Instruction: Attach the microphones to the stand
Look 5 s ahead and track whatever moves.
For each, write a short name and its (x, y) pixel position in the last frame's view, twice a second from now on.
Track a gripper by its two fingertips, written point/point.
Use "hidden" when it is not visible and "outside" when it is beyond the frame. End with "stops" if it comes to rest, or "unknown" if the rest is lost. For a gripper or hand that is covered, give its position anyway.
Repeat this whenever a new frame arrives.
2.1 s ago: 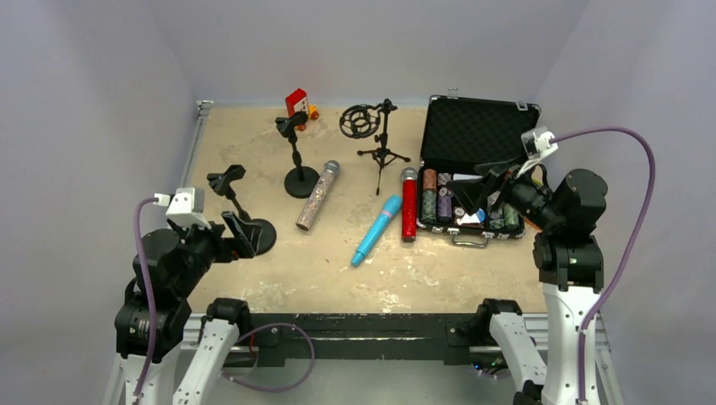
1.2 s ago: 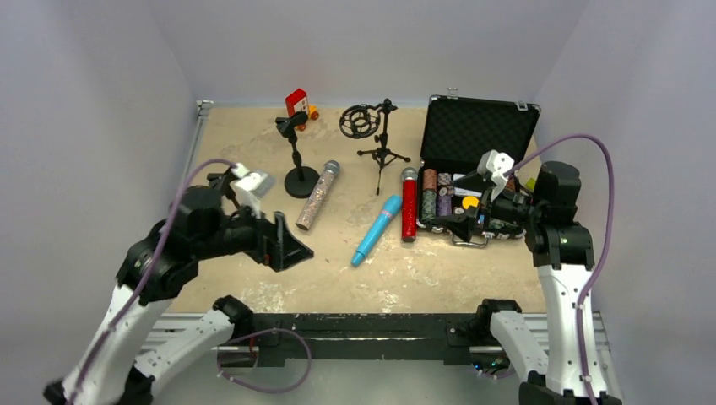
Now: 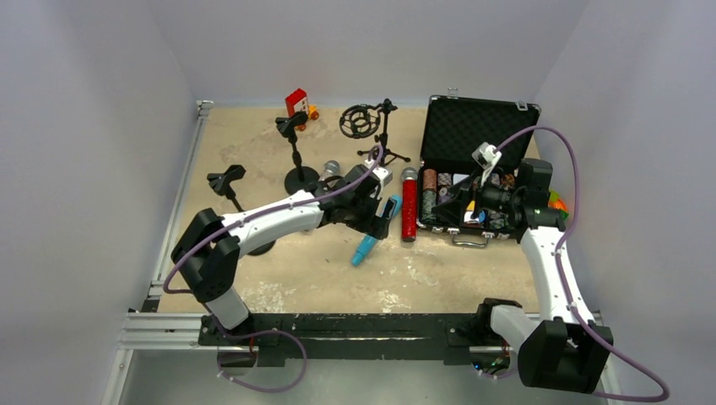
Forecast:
glittery silver microphone: (318, 196) (318, 196) (319, 196) (321, 201) (326, 206) (362, 188) (401, 155) (417, 135) (418, 148) (416, 165) (416, 169)
robot's left gripper: (359, 222)/(386, 234) (311, 201)/(337, 209) (295, 208)/(316, 214) (309, 220)/(321, 223) (309, 238)/(322, 240) (341, 233)/(348, 242) (396, 187)/(402, 196) (416, 181)/(423, 191) (376, 184)/(388, 208) (401, 155)/(413, 177) (417, 162)/(429, 179)
robot's right gripper: (433, 208)/(448, 190) (436, 206)/(452, 188) (437, 206)/(453, 188) (438, 206)/(454, 188) (437, 216)/(451, 194) (421, 227)/(423, 197) (408, 188)/(407, 161) (398, 171)/(396, 159) (398, 178)/(396, 168) (400, 199)/(398, 186) (400, 201)/(398, 188)

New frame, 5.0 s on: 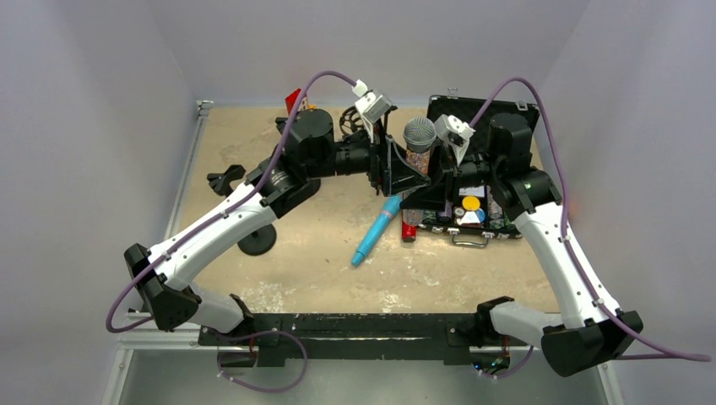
glittery silver microphone: (416, 169) (417, 168) (385, 147) (346, 114) (357, 71) (357, 70) (355, 75) (354, 76) (356, 77) (357, 84) (355, 87)
robot's left gripper: (418, 161)/(430, 178) (421, 145)/(433, 166) (415, 153)/(420, 165) (342, 84)/(354, 93) (356, 49)/(370, 58) (355, 50)/(368, 58) (354, 56)/(367, 63) (353, 59)/(366, 67) (355, 52)/(368, 60) (359, 67)/(370, 78) (351, 68)/(363, 76)
robot's right gripper: (400, 201)/(398, 188) (401, 202)/(398, 189) (403, 209)/(398, 180) (414, 226)/(416, 197) (416, 232)/(418, 201) stops

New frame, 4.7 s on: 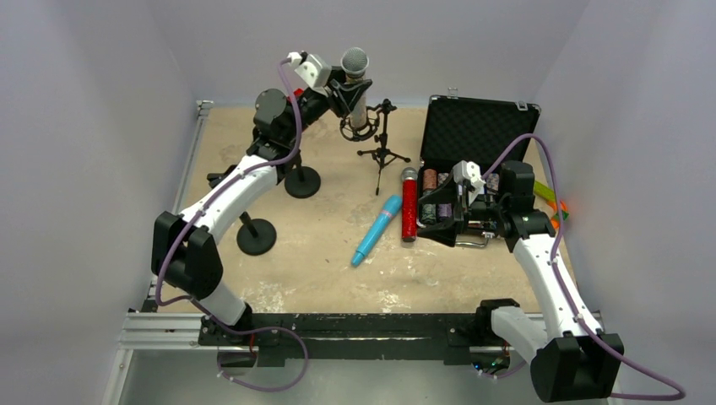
glittery silver microphone: (357, 87) (353, 86) (349, 86) (346, 85) (346, 85) (347, 85) (348, 84) (340, 87) (342, 86) (348, 86) (355, 86)
robot's left gripper: (358, 70)/(369, 81) (343, 65)/(355, 71) (342, 66)/(354, 71) (342, 66)/(354, 71) (343, 66)/(355, 71) (343, 68)/(355, 74) (348, 67)/(359, 73) (336, 73)/(347, 78) (338, 72)/(350, 75) (345, 70)/(357, 72) (355, 81)/(368, 85)
robot's right gripper: (417, 232)/(419, 201) (417, 231)/(419, 202) (383, 151)/(395, 143) (371, 130)/(379, 136) (368, 130)/(371, 133) stops

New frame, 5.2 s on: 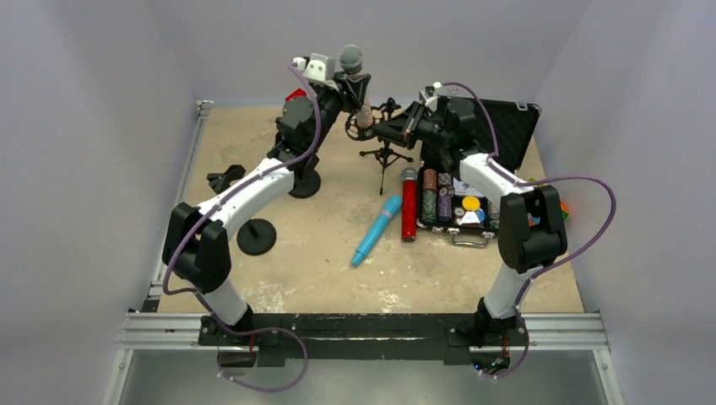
robot's left gripper: (358, 79)/(371, 83) (358, 84)/(371, 88) (361, 82)/(375, 85) (359, 88)/(371, 92) (364, 87)/(376, 91) (348, 90)/(358, 91) (351, 93)/(362, 97) (358, 124)/(374, 130) (354, 126)/(371, 133) (344, 130)/(367, 147) (341, 90)/(365, 116)

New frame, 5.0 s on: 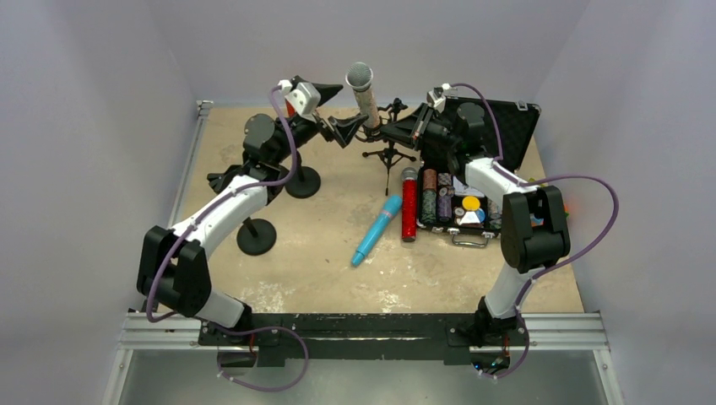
glittery silver microphone: (365, 96) (365, 95) (363, 88) (365, 84) (365, 84) (364, 88) (368, 95) (366, 92) (371, 97) (373, 121) (371, 125)
robot's left gripper: (342, 87)/(366, 114) (356, 76)/(374, 101) (364, 79)/(373, 88) (364, 78)/(374, 83) (367, 83)/(376, 88) (362, 85)/(371, 89) (375, 96)/(385, 105) (364, 95)/(373, 100) (371, 97)/(383, 102) (371, 123)/(381, 128) (370, 122)/(380, 127)

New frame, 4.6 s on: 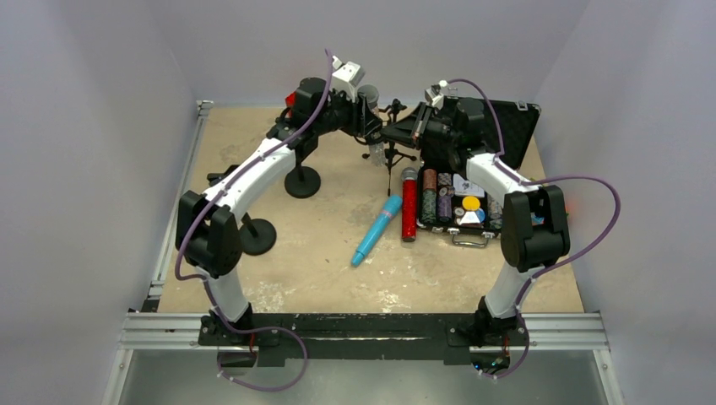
robot's left gripper: (371, 124)/(380, 129) (367, 122)/(377, 127) (354, 131)/(373, 137) (349, 131)/(371, 138) (357, 122)/(376, 127) (359, 119)/(380, 124) (353, 119)/(376, 125) (346, 114)/(371, 121) (310, 118)/(339, 128) (296, 169)/(323, 182) (325, 229)/(349, 242)
robot's right gripper: (382, 132)/(382, 133) (381, 129)/(383, 136) (381, 126)/(384, 138) (383, 126)/(387, 136) (387, 121)/(391, 127) (390, 118)/(395, 124) (392, 116)/(397, 121) (394, 120)/(400, 125) (403, 125)/(411, 125) (413, 181)/(417, 165) (424, 220)/(433, 193)

